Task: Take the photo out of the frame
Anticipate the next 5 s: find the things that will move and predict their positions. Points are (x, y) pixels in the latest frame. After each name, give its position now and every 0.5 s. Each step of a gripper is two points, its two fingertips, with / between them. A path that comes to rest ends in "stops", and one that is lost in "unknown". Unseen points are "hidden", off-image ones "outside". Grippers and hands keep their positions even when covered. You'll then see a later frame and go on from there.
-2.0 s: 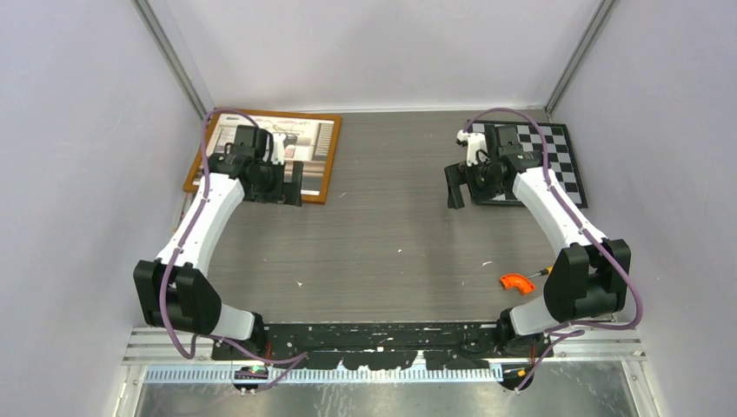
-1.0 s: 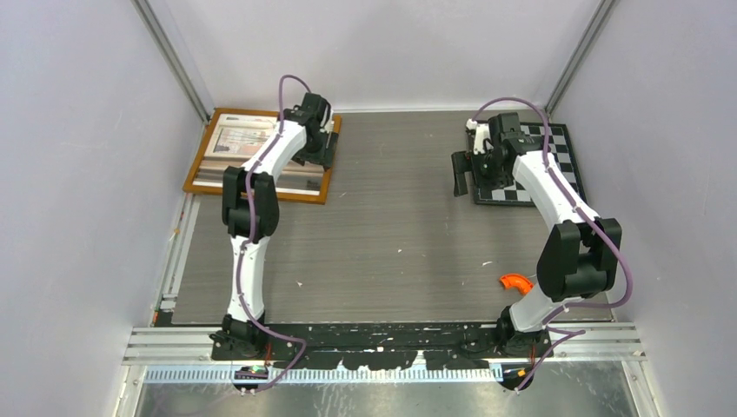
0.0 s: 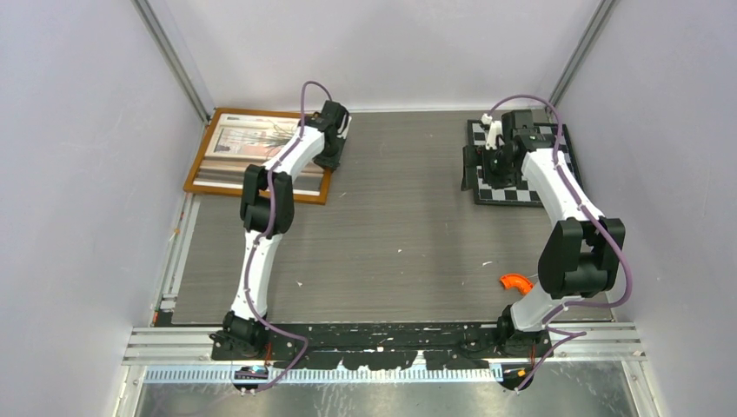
wooden picture frame with photo: (264, 155) (298, 169) (361, 190) (358, 204) (349, 213) stops
robot's left gripper: (328, 169)/(333, 170) (348, 203)/(351, 204) (370, 247)/(371, 251) (333, 272)/(332, 277) (329, 222)/(336, 234) (277, 212)/(290, 212) (335, 234)/(343, 244) (360, 267)/(361, 282) (367, 270)/(367, 274) stops
robot's right gripper: (464, 188)/(495, 187) (474, 180)/(504, 185) (470, 180)/(498, 186) (459, 188)/(484, 196) (443, 192)/(466, 203) (430, 197)/(454, 208) (425, 200)/(448, 210) (425, 205)/(448, 216) (421, 205)/(443, 218) (408, 200)/(423, 221) (389, 197)/(397, 219)

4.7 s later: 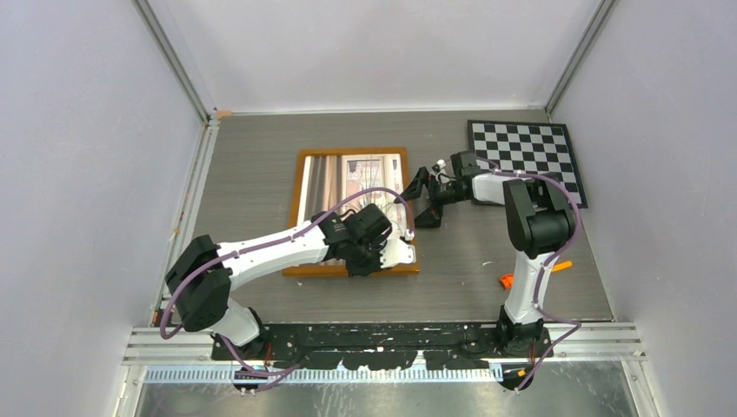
wooden picture frame with photo: (351, 211) (350, 210) (353, 206) (366, 193) (395, 169) (423, 140) (391, 158) (366, 164) (367, 187) (368, 201) (368, 205)
robot's left gripper: (367, 267)/(367, 272) (367, 266)/(367, 271) (366, 255)/(368, 265) (342, 201)/(361, 229) (286, 184)/(317, 195) (256, 178)/(289, 176) (236, 183)/(266, 171) (224, 182)/(254, 168) (223, 188)/(254, 174) (228, 210)/(259, 198) (239, 215)/(268, 207)
robot's right gripper: (396, 202)/(409, 223) (385, 199)/(392, 218) (388, 202)/(390, 207) (398, 188)/(402, 193) (417, 158)/(422, 161) (430, 129)/(436, 127) (393, 147)/(399, 140) (365, 167)/(366, 158) (376, 219)/(376, 206) (374, 245)/(374, 227) (372, 269)/(374, 237)

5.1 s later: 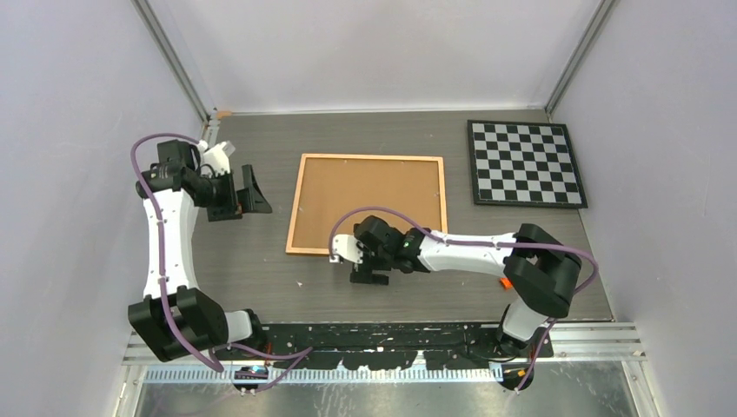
robot's left gripper: (242, 215)/(270, 208) (243, 201)/(271, 205) (283, 207)/(305, 220) (296, 199)/(316, 211) (300, 190)/(321, 200) (303, 191)/(323, 200) (305, 185)/(325, 193) (307, 186)/(327, 194) (308, 186)/(328, 194) stops
robot's right gripper: (372, 272)/(374, 239) (410, 208)/(429, 184) (497, 252)/(519, 234) (548, 278)/(554, 256) (546, 290)/(547, 271) (546, 272)/(549, 253) (554, 248)/(561, 230) (562, 236)/(569, 217) (562, 232)/(570, 214) (563, 228)/(572, 210) (566, 220)/(575, 203)

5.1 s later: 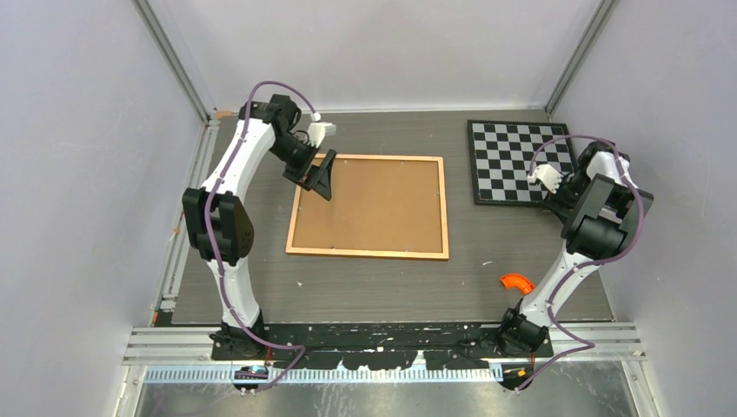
orange-handled screwdriver: hidden hidden hidden hidden hidden hidden hidden (530, 227) (488, 148) (444, 72) (407, 113)
robot's left gripper: (312, 189)/(331, 198) (313, 190)/(333, 199) (313, 189)/(333, 198) (313, 190)/(333, 198) (314, 190)/(333, 198) (314, 189)/(333, 197) (316, 190)/(336, 198) (308, 180)/(328, 183) (295, 105)/(319, 117) (359, 91)/(377, 127) (399, 120)/(403, 153)
robot's right gripper: (565, 224)/(573, 207) (567, 221)/(574, 207) (562, 232)/(566, 221) (555, 233)/(560, 221) (559, 221)/(566, 206) (559, 226)/(565, 210) (560, 224)/(562, 216) (525, 226)/(525, 224) (485, 119)/(487, 119) (446, 61)/(446, 63) (405, 111)/(405, 113)

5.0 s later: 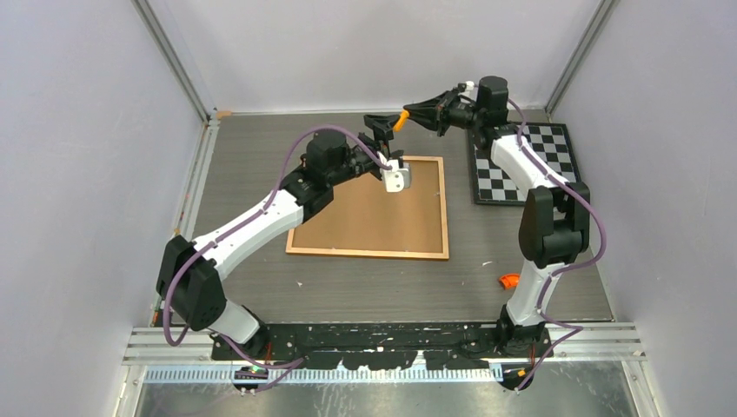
orange-handled screwdriver: (404, 116) (404, 118) (404, 120) (404, 122) hidden hidden (351, 175) (337, 182) (301, 186) (301, 192) (301, 198)
robot's left gripper: (400, 118)/(403, 151) (397, 117)/(400, 141) (400, 118)/(402, 137) (404, 128)/(404, 131) (398, 130)/(399, 135) (349, 124)/(352, 126) (348, 167)/(351, 167) (331, 172)/(334, 173) (300, 179)/(303, 181) (298, 188)/(301, 191) (300, 191)/(303, 194)
robot's right gripper: (405, 111)/(405, 114) (406, 114)/(406, 117) (404, 119)/(404, 122) (403, 122)/(404, 125) (407, 112)/(409, 142) (441, 117)/(451, 138) (441, 163)/(459, 171) (436, 192)/(458, 194) (442, 205)/(465, 206) stops

